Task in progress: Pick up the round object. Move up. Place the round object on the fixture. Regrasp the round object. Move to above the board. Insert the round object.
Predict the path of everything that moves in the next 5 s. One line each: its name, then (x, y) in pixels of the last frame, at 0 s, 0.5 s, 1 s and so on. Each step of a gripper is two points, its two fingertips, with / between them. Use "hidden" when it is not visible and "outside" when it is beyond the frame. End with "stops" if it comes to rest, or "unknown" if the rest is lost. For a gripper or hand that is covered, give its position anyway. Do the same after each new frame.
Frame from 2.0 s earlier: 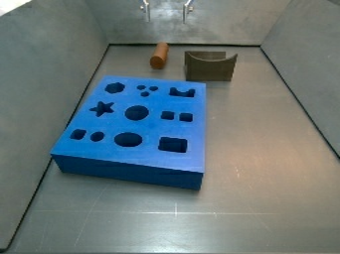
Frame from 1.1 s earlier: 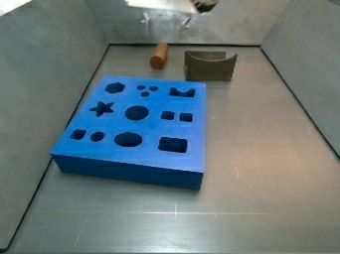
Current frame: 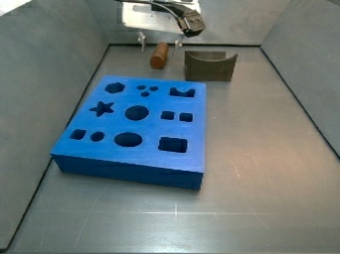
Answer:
brown cylinder: (159, 55) (154, 55) (154, 55) (154, 55) (154, 54) (155, 53) (155, 41) (154, 26) (153, 9) (150, 0) hidden
gripper: (174, 56)/(147, 52) (161, 62)/(149, 61) (161, 62)/(149, 61) (161, 62)/(149, 61) (161, 60)/(149, 59) (161, 58)/(150, 57) (162, 48)/(150, 47) (163, 33)/(150, 32) (162, 15)/(148, 15) outside outside

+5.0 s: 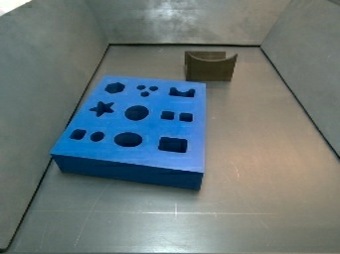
brown cylinder: hidden hidden hidden (214, 0) (212, 0) (210, 1) (209, 1) (210, 15) (210, 37) (211, 49) (211, 51)
gripper: outside outside outside outside (220, 2)/(205, 3) (220, 3)/(205, 3) (220, 3)/(205, 3) (218, 25)/(203, 25) (217, 49)/(203, 49) (218, 55)/(204, 54) (229, 45)/(198, 44)

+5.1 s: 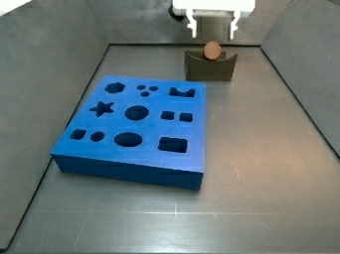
gripper: (230, 41)/(198, 40) (234, 16)/(200, 15) (242, 1)/outside (244, 3)/outside (243, 4)/outside (241, 4)/outside (240, 3)/outside (240, 1)/outside outside outside outside

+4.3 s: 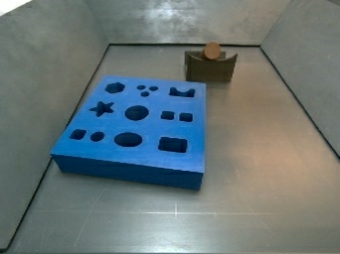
brown cylinder: (211, 51) (211, 51) (211, 51) (211, 51) (211, 51) hidden hidden hidden (208, 36) (208, 21) hidden
gripper: outside outside outside (234, 3)/(197, 1) (228, 28)/(195, 28) (225, 48)/(194, 49) (225, 57)/(194, 57) (214, 59)/(201, 60) (215, 41)/(201, 42) (217, 19)/(202, 20) outside

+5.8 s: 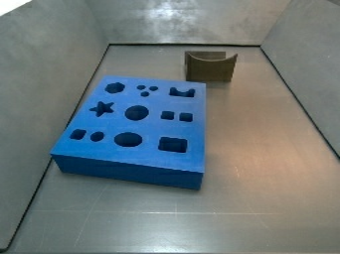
brown cylinder: hidden hidden hidden (168, 27) (166, 30) (164, 34) (164, 37) (164, 42) (158, 55) (148, 68) (141, 77)
gripper: outside outside (192, 8)/(167, 7) (183, 32)/(155, 30) (182, 35)/(154, 33) (182, 37)/(154, 34) (177, 41)/(150, 38) (182, 45)/(156, 42) (169, 63)/(145, 61) (160, 81)/(137, 78) (148, 91)/(126, 88)

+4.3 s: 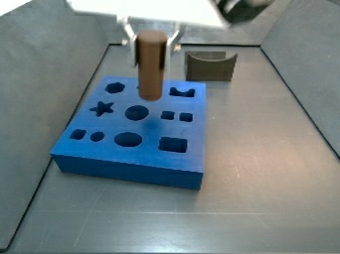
brown cylinder: (151, 65) (144, 73) (137, 82) (130, 86) (129, 87) (132, 88) (133, 92) (135, 97) (130, 98) stops
blue board with shaped holes: (135, 130) (135, 130) (135, 130) (135, 130) (135, 130) (135, 130) (134, 128) (133, 127) (128, 127) stops
gripper: (165, 69)/(141, 66) (152, 88)/(130, 85) (143, 92)/(120, 89) (143, 89)/(121, 86) (142, 91)/(119, 87) (144, 92)/(122, 89) (151, 94)/(129, 90) (148, 102)/(127, 98) (139, 103)/(118, 99) stops

